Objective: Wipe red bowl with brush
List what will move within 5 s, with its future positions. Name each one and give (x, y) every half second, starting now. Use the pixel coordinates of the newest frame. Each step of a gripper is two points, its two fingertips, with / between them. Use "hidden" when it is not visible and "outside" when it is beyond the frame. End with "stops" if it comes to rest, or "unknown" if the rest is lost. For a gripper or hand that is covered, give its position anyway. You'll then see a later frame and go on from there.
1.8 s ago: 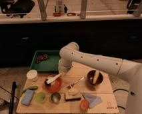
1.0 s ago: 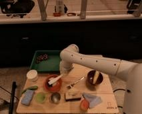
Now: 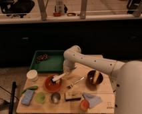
white dish brush with black bristles: (63, 75) (59, 76) (56, 78) (57, 76) (59, 74) (62, 72) (58, 76) (61, 76) (65, 75) (59, 74) (59, 79)
robot's right gripper: (66, 75)/(65, 74) (63, 73)/(62, 72) (58, 76)/(57, 76) (63, 80)/(62, 79) (68, 76)/(68, 76) (65, 72)/(64, 72) (59, 76)/(58, 75) (64, 78)/(63, 78) (70, 74)/(69, 74) (62, 74)/(62, 74) (62, 79)/(61, 78)

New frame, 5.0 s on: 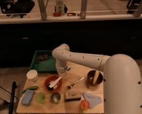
white dish brush with black bristles: (59, 79) (65, 77) (62, 77) (60, 78) (58, 78) (60, 75) (57, 76) (60, 79) (61, 76) (59, 76) (56, 78)
robot's right gripper: (62, 79)/(61, 78) (68, 77)/(67, 76) (63, 73)/(63, 73) (57, 75)/(56, 75) (62, 78)/(61, 78) (64, 75)/(63, 74) (59, 75)/(58, 75) (62, 79)/(62, 79) (67, 76)/(66, 75) (59, 75)/(58, 75) (59, 79)/(58, 78)

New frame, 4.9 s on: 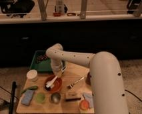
white dish brush with black bristles: (55, 78) (60, 77) (62, 76) (58, 74) stops
robot's right gripper: (58, 78)/(58, 78) (67, 79)/(66, 79) (65, 75)/(64, 75) (61, 74)/(60, 73) stops

